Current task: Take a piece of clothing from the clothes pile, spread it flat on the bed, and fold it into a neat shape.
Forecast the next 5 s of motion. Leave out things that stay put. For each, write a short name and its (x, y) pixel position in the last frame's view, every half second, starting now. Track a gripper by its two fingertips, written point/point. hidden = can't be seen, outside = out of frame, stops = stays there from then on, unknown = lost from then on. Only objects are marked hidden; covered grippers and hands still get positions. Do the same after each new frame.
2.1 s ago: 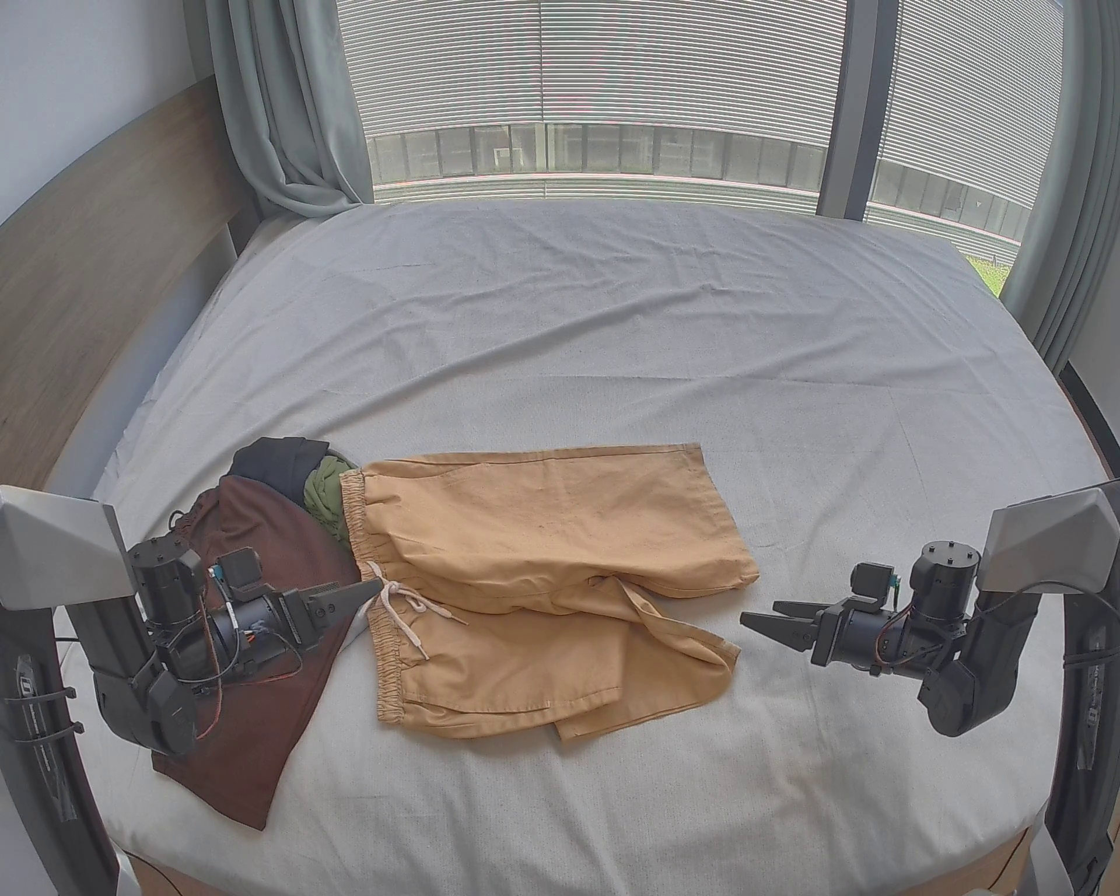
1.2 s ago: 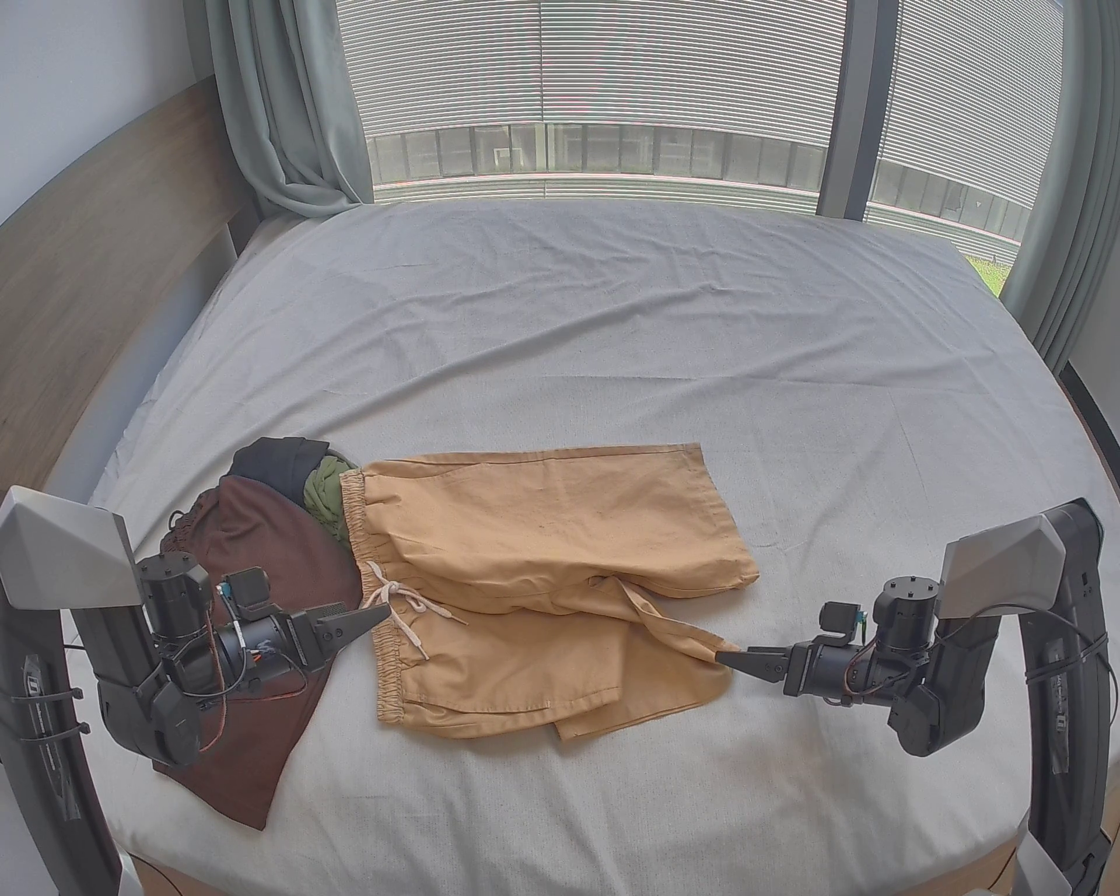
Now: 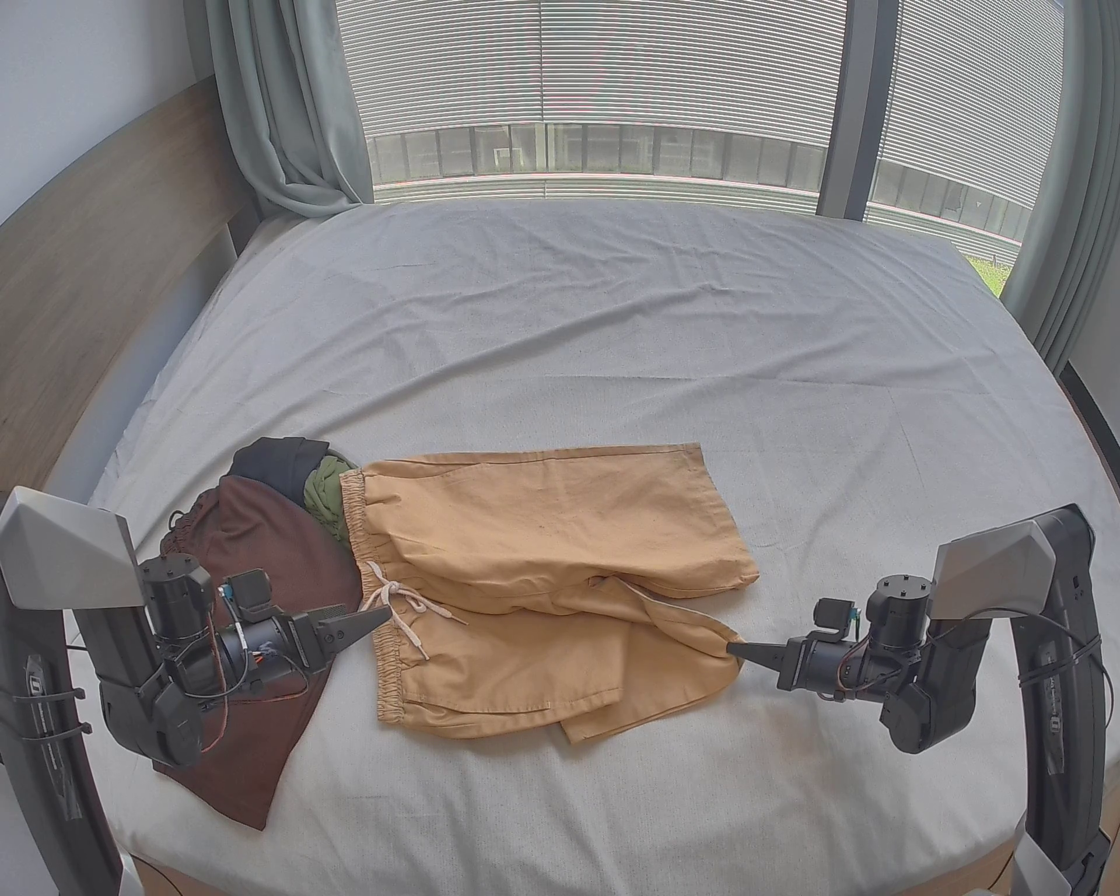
robot's left gripper: (343, 606)/(386, 610) (345, 612)/(388, 617) (346, 615)/(389, 621) (346, 620)/(390, 626) (347, 622)/(391, 628) (346, 620)/(390, 626) (346, 620)/(390, 626) (346, 620)/(389, 626) (347, 625)/(390, 631) (348, 631)/(391, 636) (351, 646)/(395, 652)
robot's right gripper: (734, 641)/(736, 640) (753, 619)/(755, 619) (755, 598)/(781, 598) (736, 641)/(768, 637) (702, 675)/(737, 668) (663, 682)/(703, 676) (674, 687)/(679, 686) (712, 679)/(714, 679) (752, 670)/(753, 670) (769, 645)/(771, 645) (743, 667)/(783, 669)

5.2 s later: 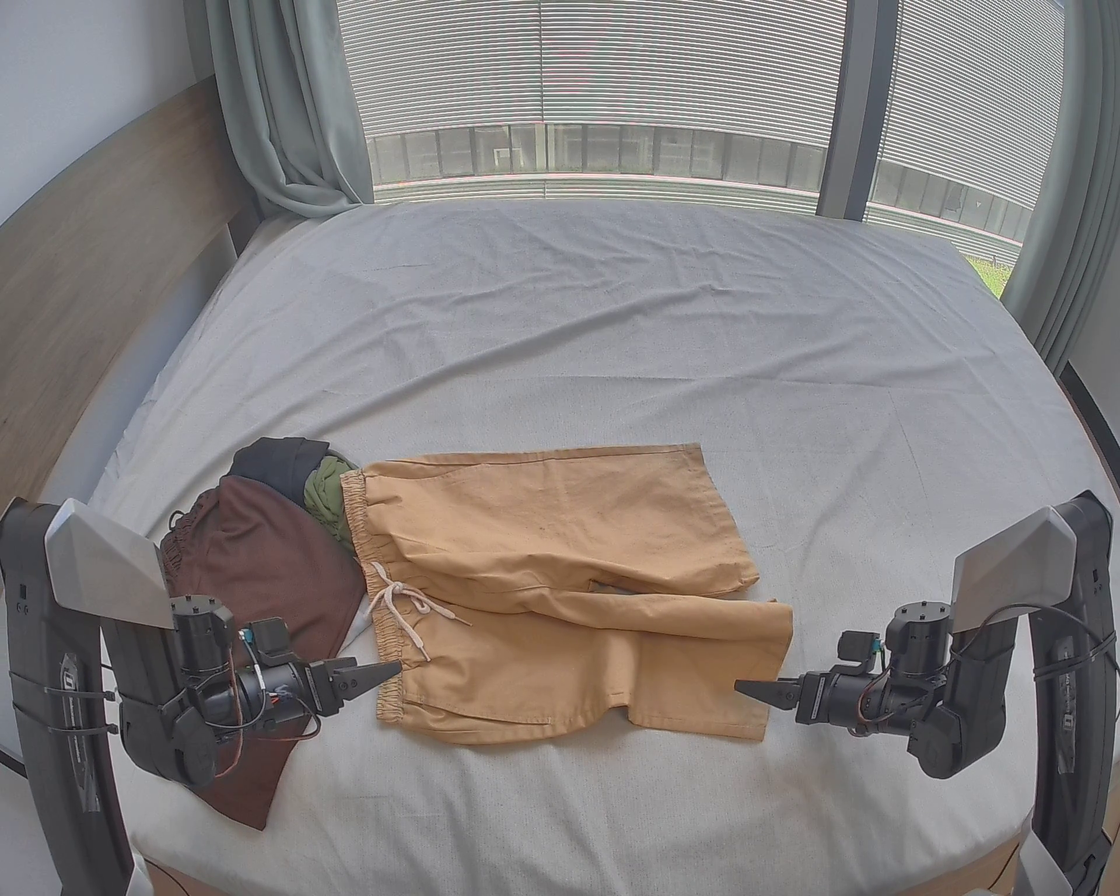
robot's left gripper: (354, 662)/(397, 667) (367, 694)/(410, 697) (382, 705)/(424, 704) (399, 705)/(414, 705) (400, 701)/(404, 701) (400, 702)/(403, 702) (400, 703)/(404, 703) (401, 704)/(404, 704) (401, 704)/(404, 704) (401, 704)/(404, 704) (391, 708)/(395, 708)
robot's right gripper: (738, 684)/(780, 682) (738, 693)/(780, 688) (736, 690)/(778, 685) (736, 691)/(778, 685) (732, 706)/(773, 700) (725, 730)/(767, 722) (717, 736)/(760, 727) (711, 732)/(754, 724) (713, 719)/(756, 712) (735, 719)/(738, 719) (745, 735)/(748, 735)

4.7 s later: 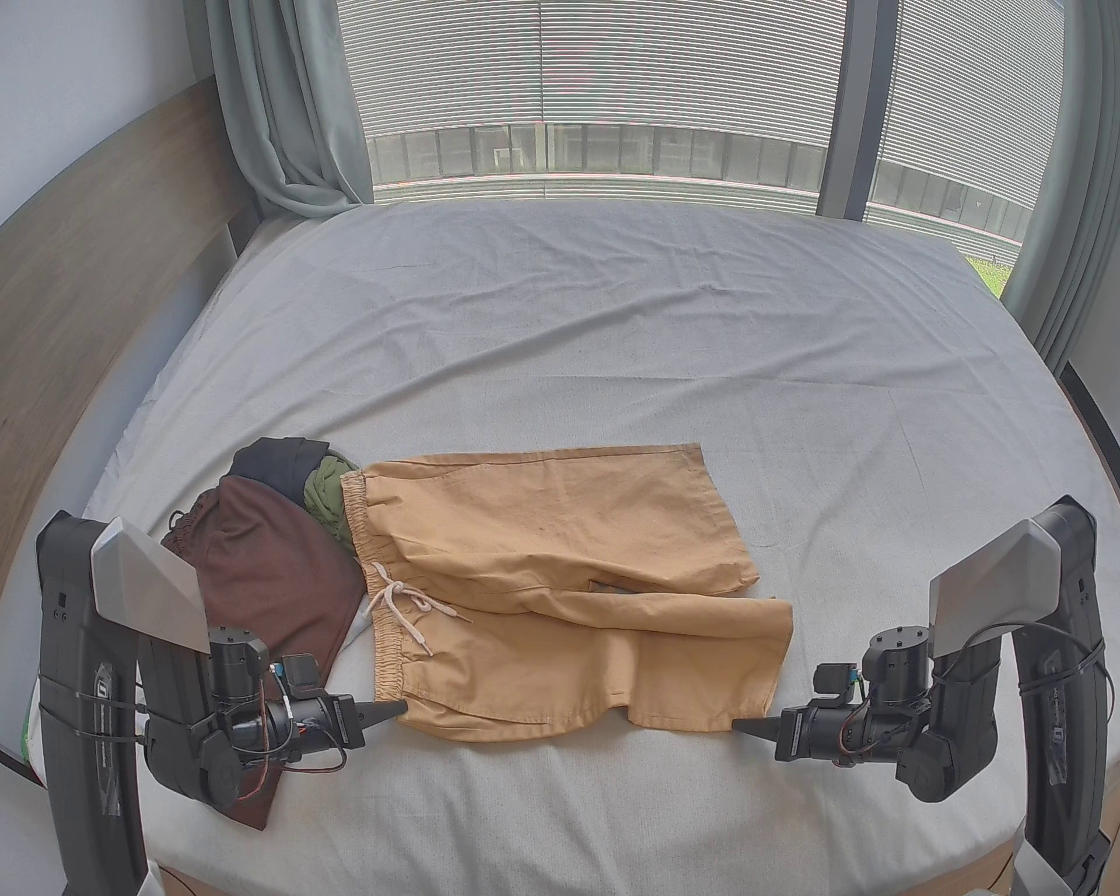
tan drawstring shorts: (558, 593) (557, 610) (555, 628) (554, 633) (553, 634) (553, 636) (553, 637) (553, 642) (551, 637) (547, 615) (546, 597)
robot's left gripper: (401, 704)/(404, 704) (375, 718)/(378, 718) (353, 742)/(355, 743) (353, 745)/(356, 745) (353, 745)/(356, 745) (354, 747)/(357, 747) (343, 753)/(345, 754) (343, 769)/(345, 770) (339, 743)/(341, 744) (343, 690)/(346, 690) (337, 656)/(340, 656)
robot's right gripper: (736, 721)/(739, 721) (761, 745)/(764, 745) (773, 763)/(775, 762) (753, 768)/(791, 760) (744, 768)/(791, 759) (769, 760)/(772, 760) (778, 774)/(781, 773) (780, 778)/(783, 777) (782, 734)/(785, 733) (779, 687)/(782, 687) (774, 619)/(776, 618)

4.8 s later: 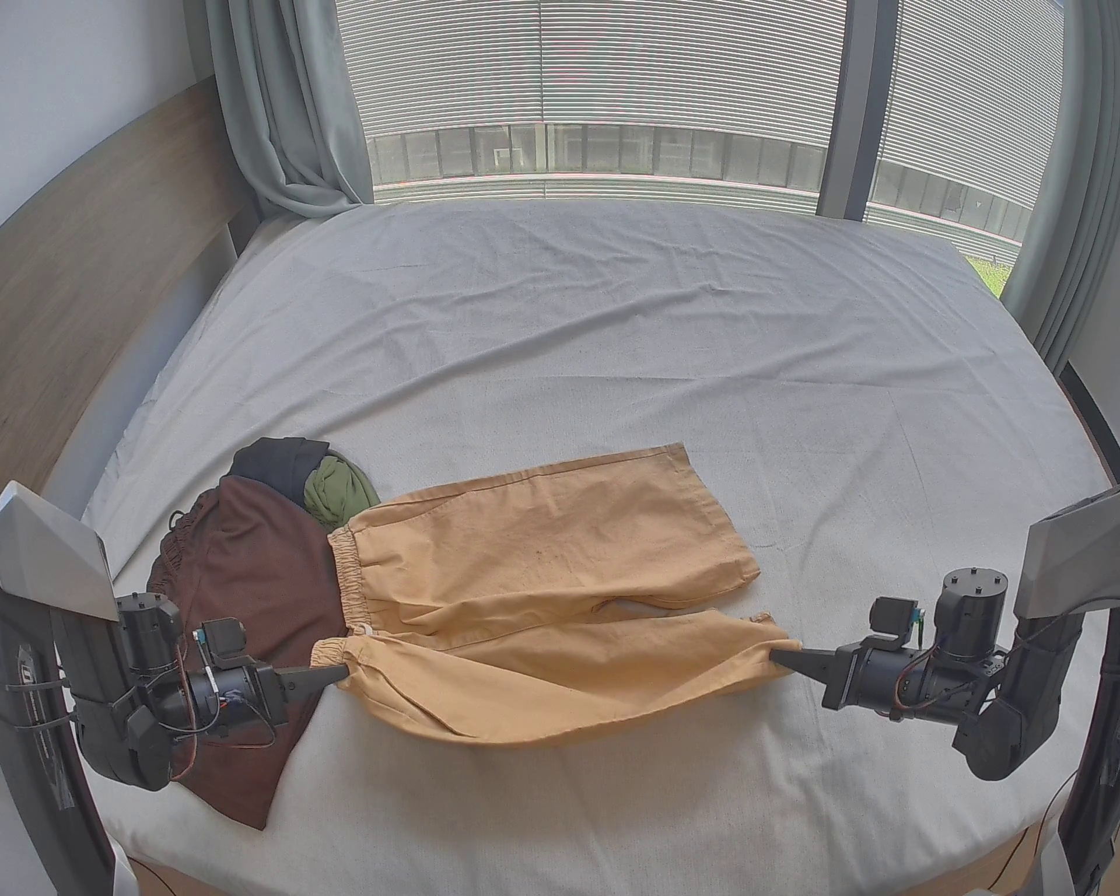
tan drawstring shorts: (544, 602) (548, 589) (551, 576) (555, 563) (554, 552) (551, 543) (551, 544) (547, 549) (541, 552) stops
robot's left gripper: (340, 665)/(342, 666) (338, 641)/(340, 641) (333, 610)/(336, 610) (333, 578)/(336, 577) (325, 560)/(328, 558) (317, 533)/(319, 531) (322, 527)/(325, 524) (328, 525)/(331, 522) (311, 532)/(343, 503) (301, 524)/(334, 493) (320, 536)/(360, 521)
robot's right gripper: (774, 643)/(777, 643) (774, 583)/(776, 583) (775, 509)/(777, 510) (769, 473)/(771, 473) (757, 437)/(759, 438) (737, 417)/(739, 418) (719, 427)/(722, 428) (711, 441)/(714, 442) (696, 424)/(731, 437) (697, 450)/(742, 463) (703, 512)/(755, 518)

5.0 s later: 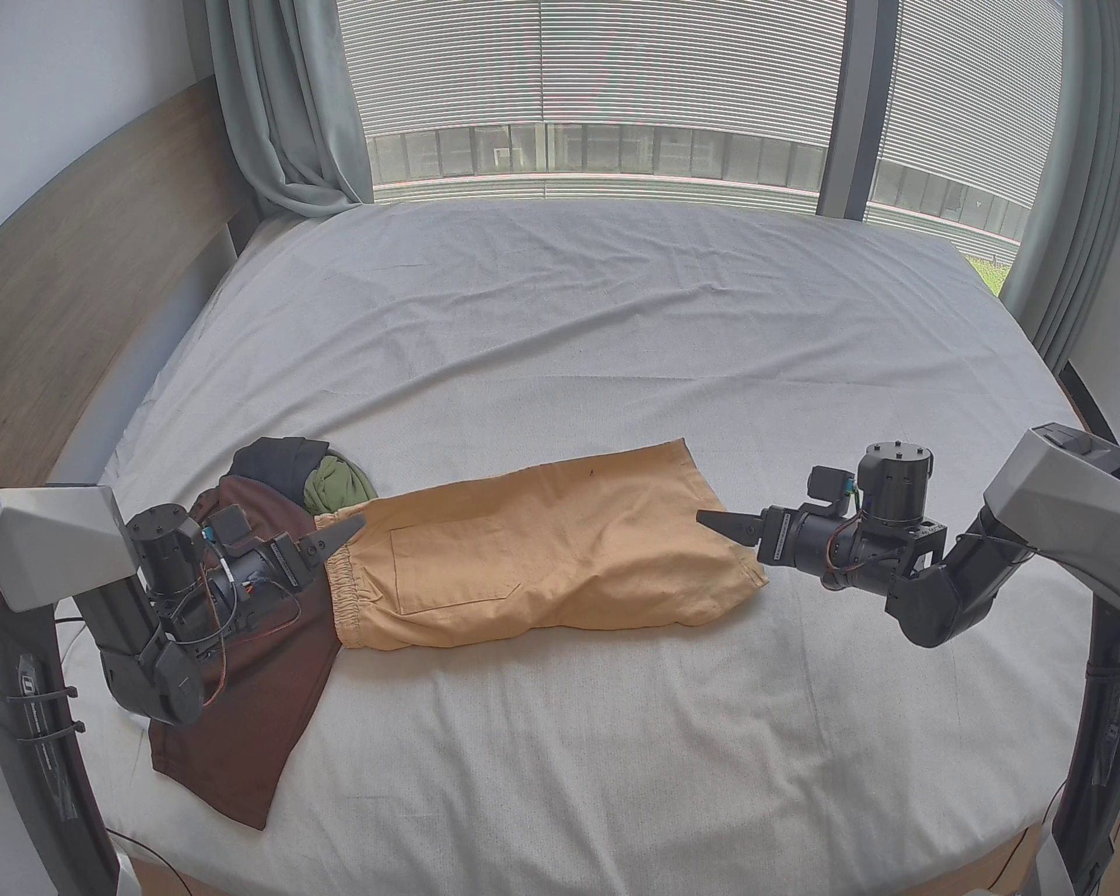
tan drawstring shorts: (539, 553) (539, 553) (539, 553) (539, 553) (539, 553) (539, 553) (542, 556) (548, 562) (553, 567) (596, 608) (621, 634)
robot's left gripper: (320, 536)/(360, 521) (325, 554)/(371, 556) (328, 565)/(377, 573) (329, 570)/(378, 578) (330, 571)/(379, 579) (329, 571)/(378, 579) (332, 574)/(380, 582) (333, 577)/(380, 586) (338, 586)/(382, 597) (338, 585)/(382, 595) (348, 591)/(390, 594)
robot's right gripper: (703, 512)/(755, 518) (702, 557)/(756, 561) (680, 595)/(735, 596) (666, 618)/(722, 617) (630, 610)/(687, 611) (604, 580)/(657, 594) (604, 580)/(656, 595) (631, 590)/(635, 591) (647, 621)/(651, 621) (699, 667)/(703, 667) (729, 693)/(733, 693)

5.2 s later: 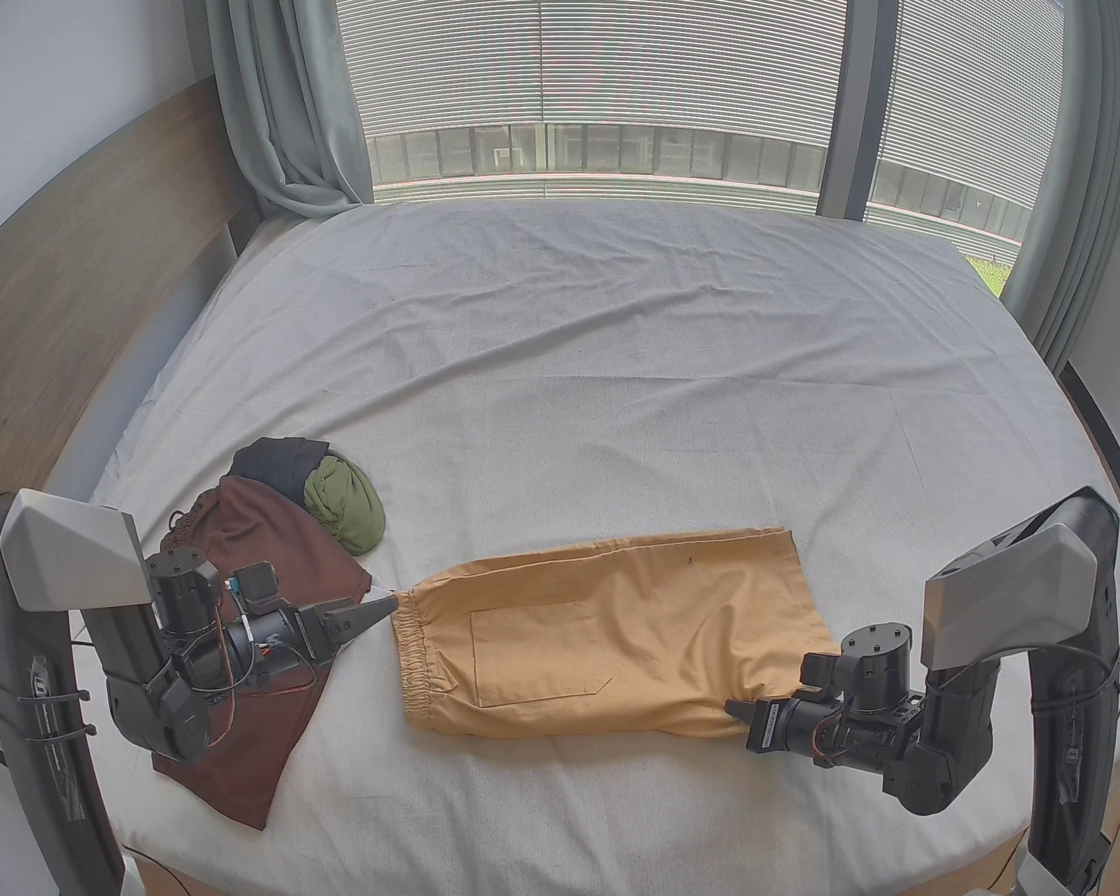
tan drawstring shorts: (627, 640) (627, 640) (627, 640) (627, 640) (627, 640) (627, 640) (627, 640) (621, 643) (613, 645) (602, 647) (579, 646)
robot's left gripper: (353, 601)/(395, 603) (361, 620)/(403, 622) (363, 631)/(405, 633) (365, 638)/(406, 639) (367, 644)/(409, 644) (392, 655)/(435, 656) (429, 662)/(472, 654) (440, 652)/(482, 634) (451, 649)/(456, 647) (412, 630)/(416, 627) (379, 614)/(382, 610)
robot's right gripper: (728, 703)/(738, 703) (710, 756)/(773, 746) (676, 765)/(740, 742) (655, 644)/(710, 623) (721, 563)/(764, 558) (718, 567)/(762, 562) (714, 573)/(758, 566) (713, 575)/(757, 569) (713, 579)/(757, 572) (703, 617)/(750, 609) (699, 625)/(747, 617)

